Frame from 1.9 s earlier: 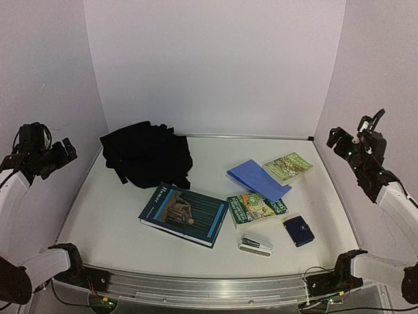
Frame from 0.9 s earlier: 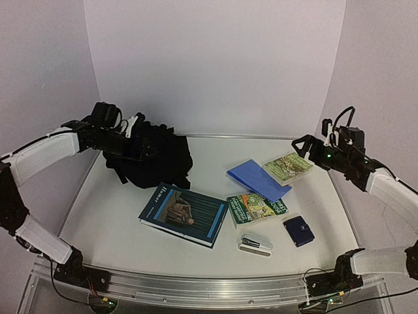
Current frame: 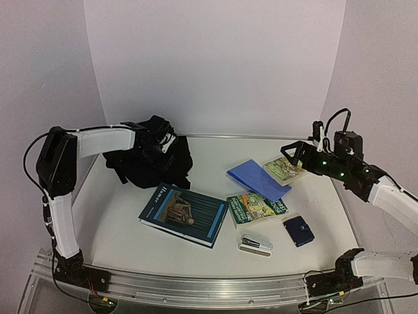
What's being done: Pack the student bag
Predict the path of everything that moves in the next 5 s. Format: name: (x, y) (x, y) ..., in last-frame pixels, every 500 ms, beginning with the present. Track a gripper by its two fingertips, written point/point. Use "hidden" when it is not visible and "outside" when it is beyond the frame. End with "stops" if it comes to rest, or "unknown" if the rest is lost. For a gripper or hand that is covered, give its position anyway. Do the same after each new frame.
black backpack: (150, 155) (159, 169) (169, 183) (174, 190) (174, 188) (174, 188) (174, 188) (175, 190) (181, 197) (186, 203) (187, 203)
large teal hardcover book: (184, 215) (184, 215) (184, 215) (184, 215) (184, 215) (184, 215) (184, 215) (184, 216) (186, 222) (188, 229) (188, 229)
robot's left gripper: (158, 163)/(169, 169) (155, 147)/(155, 147) (158, 157)/(159, 157) (174, 170)/(193, 166) (117, 175)/(133, 162) (114, 195)/(126, 183) (123, 190)/(128, 184) (125, 190)/(127, 189) (129, 189)/(129, 188) (137, 203)/(141, 200) (136, 188)/(145, 183)
robot's right gripper: (282, 150)/(299, 157) (286, 152)/(304, 158) (280, 156)/(299, 162) (268, 155)/(287, 161) (218, 166)/(237, 166) (154, 188)/(168, 186) (139, 193)/(148, 192) (140, 192)/(140, 192) (152, 194)/(152, 194) (166, 198)/(166, 198) (165, 199)/(169, 199)

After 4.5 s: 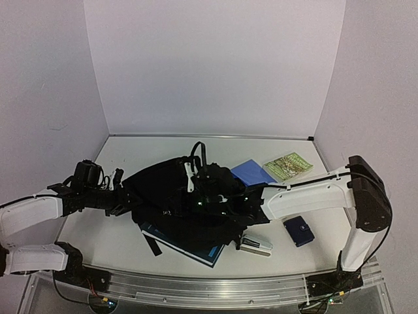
robot's left gripper: (136, 205)/(141, 201) (138, 190)/(147, 184) (143, 194)/(149, 188) (147, 197)/(152, 191) (147, 198)/(152, 192) (148, 200)/(154, 193) (156, 200)/(161, 196) (165, 207)/(170, 203) (168, 209)/(170, 208) (166, 206)/(166, 206) (153, 202)/(153, 202)
robot's right gripper: (166, 197)/(166, 197) (165, 199)/(170, 199) (164, 199)/(170, 199) (168, 206)/(174, 207) (166, 210)/(169, 210) (166, 209)/(166, 209) (174, 210)/(174, 210) (175, 210)/(175, 210) (176, 210)/(176, 210) (178, 209)/(178, 209) (184, 206)/(184, 206)

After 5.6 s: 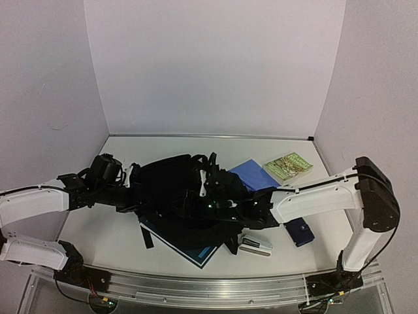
black backpack: (187, 201) (187, 201) (187, 201) (184, 199) (181, 197) (178, 193) (178, 190) stops
robot's left gripper: (152, 202)/(152, 202) (152, 202)/(152, 202) (150, 202)/(150, 202) (148, 199)/(148, 199) (142, 196)/(142, 196) (136, 191)/(136, 191) (135, 196)/(137, 196) (152, 176)/(163, 177) (177, 195)/(185, 197) (186, 198)/(194, 202) (189, 204)/(195, 207)
robot's right gripper: (169, 204)/(182, 208) (163, 206)/(171, 209) (164, 206)/(164, 206) (164, 212)/(164, 212) (174, 209)/(175, 209) (195, 203)/(195, 203) (209, 194)/(210, 194) (208, 194)/(208, 194) (209, 194)/(209, 194) (211, 195)/(211, 195) (213, 194)/(213, 194)

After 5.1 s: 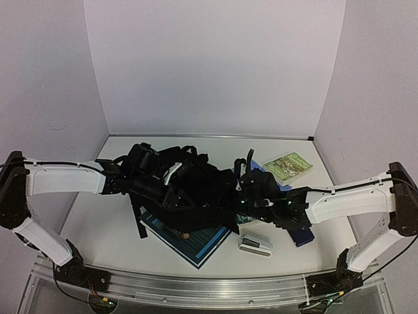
black backpack: (180, 190) (182, 190) (182, 189) (182, 189) (182, 189) (181, 191) (177, 195) (175, 197) stops
large teal hardcover book: (185, 228) (186, 228) (187, 228) (187, 228) (187, 228) (180, 230) (168, 234) (164, 234) (163, 234) stops
robot's left gripper: (189, 204)/(195, 207) (185, 210)/(190, 212) (184, 201)/(192, 204) (212, 197)/(224, 203) (219, 202)/(219, 202) (209, 213)/(209, 213) (189, 221)/(190, 221) (187, 206)/(198, 211) (204, 196)/(217, 202) (212, 202)/(214, 203) (206, 207)/(206, 207)
robot's right gripper: (214, 193)/(214, 193) (225, 183)/(225, 183) (229, 179)/(229, 179) (228, 180)/(229, 180) (228, 181)/(229, 181) (235, 178)/(236, 178) (232, 180)/(232, 180) (218, 183)/(218, 183) (217, 186)/(218, 186) (222, 184)/(222, 184) (226, 183)/(226, 183)

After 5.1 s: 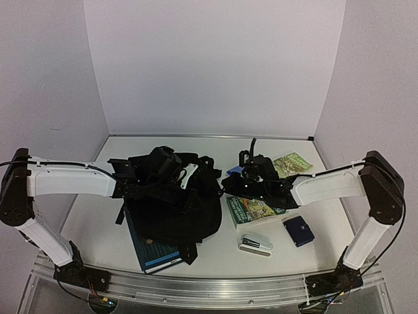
black backpack: (172, 198) (170, 198) (167, 197) (169, 193) (176, 186) stops
robot's left gripper: (203, 207)/(203, 207) (195, 207)/(196, 207) (190, 201)/(190, 201) (201, 195)/(202, 195) (202, 167)/(217, 164) (169, 166)/(188, 162) (162, 174)/(182, 171) (186, 191)/(204, 192) (203, 193)/(220, 195) (208, 192)/(221, 195) (209, 192)/(219, 195)
robot's right gripper: (225, 182)/(225, 182) (219, 181)/(219, 181) (214, 176)/(214, 176) (224, 160)/(240, 166) (238, 161)/(255, 171) (211, 182)/(224, 190) (211, 195)/(213, 196) (216, 203)/(216, 204) stops

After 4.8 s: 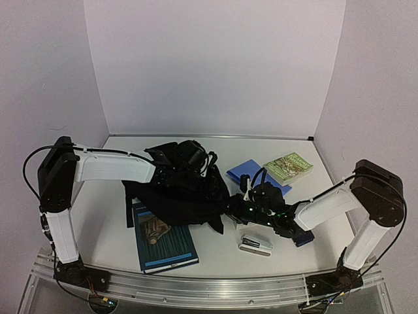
black backpack: (176, 184) (176, 184) (175, 183) (169, 182) (162, 184) (157, 188) (153, 191) stops
robot's left gripper: (208, 191)/(218, 194) (211, 196)/(220, 198) (204, 181)/(205, 182) (156, 145)/(157, 145) (140, 145)/(140, 145) (118, 154)/(118, 154) (118, 158)/(119, 157) (116, 163)/(119, 161) (106, 163)/(116, 156) (105, 155)/(116, 144) (106, 158)/(116, 144)
robot's right gripper: (217, 204)/(217, 204) (217, 203)/(217, 204) (219, 205)/(219, 205) (220, 204)/(220, 204) (225, 201)/(225, 202) (230, 188)/(230, 188) (218, 181)/(224, 183) (206, 188)/(222, 191) (192, 184)/(213, 185) (154, 175)/(177, 173) (151, 187)/(163, 184)

